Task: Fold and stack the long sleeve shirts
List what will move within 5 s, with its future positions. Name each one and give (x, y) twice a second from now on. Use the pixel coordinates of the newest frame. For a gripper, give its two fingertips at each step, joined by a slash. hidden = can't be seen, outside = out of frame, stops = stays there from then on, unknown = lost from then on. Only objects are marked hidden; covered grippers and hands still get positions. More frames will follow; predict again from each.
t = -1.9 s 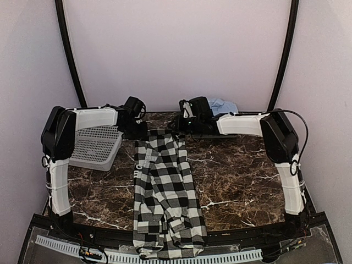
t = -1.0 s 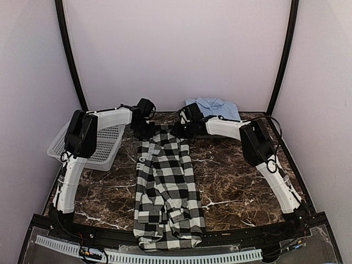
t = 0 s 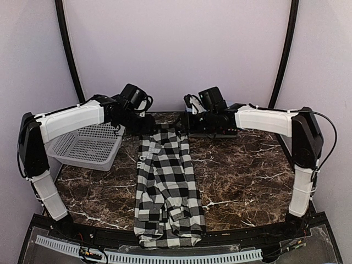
black and white plaid shirt: (168, 189) (168, 189) (168, 189) (168, 189) (168, 189) (168, 189) (168, 189) (168, 189) (167, 185) (166, 173) (164, 168)
robot's left gripper: (148, 131)/(158, 131) (138, 180)/(144, 179) (129, 207)/(137, 206) (129, 212)/(137, 211) (133, 218)/(140, 216) (140, 221)/(142, 220) (143, 219)/(143, 219) (143, 218)/(143, 218) (142, 215)/(142, 215) (144, 187)/(144, 187) (147, 182)/(147, 182)
robot's right gripper: (173, 125)/(182, 126) (183, 179)/(191, 178) (200, 210)/(211, 208) (198, 210)/(208, 209) (190, 214)/(198, 214) (188, 214)/(193, 216) (186, 212)/(190, 215) (185, 215)/(186, 215) (185, 206)/(185, 206) (181, 176)/(181, 176) (179, 174)/(179, 174)

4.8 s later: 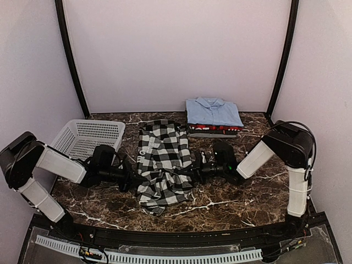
black and white plaid shirt: (164, 167) (165, 170) (165, 172) (165, 168) (165, 168) (165, 168) (165, 168) (165, 168) (164, 164) (165, 159) (166, 157)
robot's left gripper: (147, 180)/(147, 180) (149, 184)/(149, 184) (146, 190)/(146, 190) (145, 182)/(147, 179) (138, 181)/(147, 172) (129, 188)/(141, 182) (132, 202)/(146, 199) (138, 203)/(146, 202) (148, 191)/(148, 191) (148, 166)/(148, 166) (143, 160)/(153, 154)
robot's right gripper: (179, 172)/(179, 172) (183, 179)/(183, 179) (184, 186)/(184, 186) (181, 174)/(182, 177) (183, 173)/(189, 181) (188, 183)/(200, 185) (187, 199)/(201, 194) (184, 202)/(195, 196) (186, 189)/(186, 189) (181, 158)/(181, 158) (175, 151)/(189, 149)

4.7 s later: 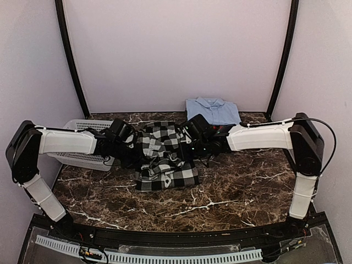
robot's left gripper: (146, 164)/(149, 162) (139, 151)/(153, 144) (131, 153)/(135, 152) (140, 185)/(141, 185) (155, 168)/(156, 168) (155, 152)/(156, 152) stops
robot's right gripper: (177, 154)/(184, 153) (178, 144)/(193, 143) (179, 168)/(183, 165) (178, 176)/(179, 176) (178, 170)/(179, 169) (171, 149)/(177, 148) (164, 152)/(175, 150) (163, 152)/(175, 150) (163, 147)/(171, 149) (158, 151)/(166, 154) (157, 152)/(164, 156)

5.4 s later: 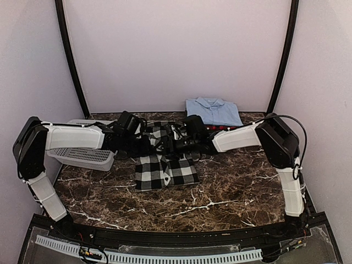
robot's left gripper: (151, 151)/(153, 150) (149, 153)/(151, 152) (159, 150)/(161, 149) (158, 151)/(160, 150) (150, 133)/(152, 132) (146, 156)/(147, 156) (145, 158)/(146, 158) (145, 158)/(146, 157) (142, 146)/(146, 146) (137, 145)/(143, 144) (134, 179)/(140, 178)
robot's right gripper: (152, 151)/(159, 155) (153, 144)/(159, 148) (165, 133)/(172, 137) (167, 141)/(173, 143) (157, 151)/(161, 152) (159, 157)/(163, 158) (168, 145)/(172, 147) (178, 147)/(182, 149) (170, 137)/(175, 138) (157, 166)/(161, 167) (159, 169)/(164, 169)

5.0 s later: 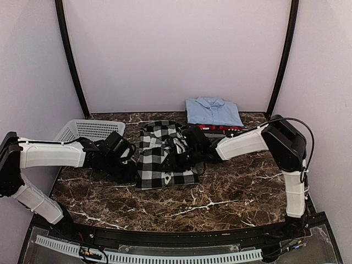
black and white plaid shirt: (166, 156) (166, 157) (166, 157) (166, 157) (166, 157) (166, 157) (166, 158) (168, 162) (169, 165) (169, 164) (172, 171)
robot's left gripper: (134, 180)/(140, 179) (131, 190)/(137, 189) (132, 190)/(137, 188) (133, 190)/(138, 189) (133, 191)/(138, 190) (137, 189)/(141, 188) (140, 192)/(140, 192) (134, 207)/(134, 207) (135, 190)/(135, 190) (143, 151)/(143, 151) (146, 158)/(146, 158)
robot's right gripper: (159, 168)/(164, 169) (164, 180)/(168, 181) (167, 171)/(172, 172) (194, 184)/(199, 184) (196, 181)/(201, 182) (192, 181)/(197, 181) (195, 184)/(195, 184) (199, 200)/(199, 200) (200, 181)/(200, 181) (195, 143)/(195, 143) (199, 155)/(199, 155)

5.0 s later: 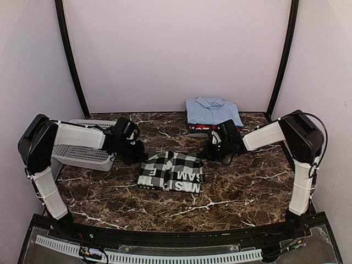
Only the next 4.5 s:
robot's left gripper: (146, 158)/(146, 158) (142, 146)/(150, 143) (146, 148)/(152, 146) (162, 151)/(166, 149) (159, 153)/(164, 152) (159, 152)/(164, 151) (150, 143)/(159, 140) (139, 169)/(148, 167) (144, 175)/(152, 174) (150, 175)/(152, 175)
robot's right gripper: (199, 155)/(199, 155) (203, 151)/(205, 152) (198, 143)/(204, 144) (188, 156)/(194, 156) (188, 150)/(197, 150) (191, 179)/(199, 178) (193, 170)/(201, 170) (193, 165)/(201, 165) (196, 167)/(203, 167) (200, 166)/(208, 166)

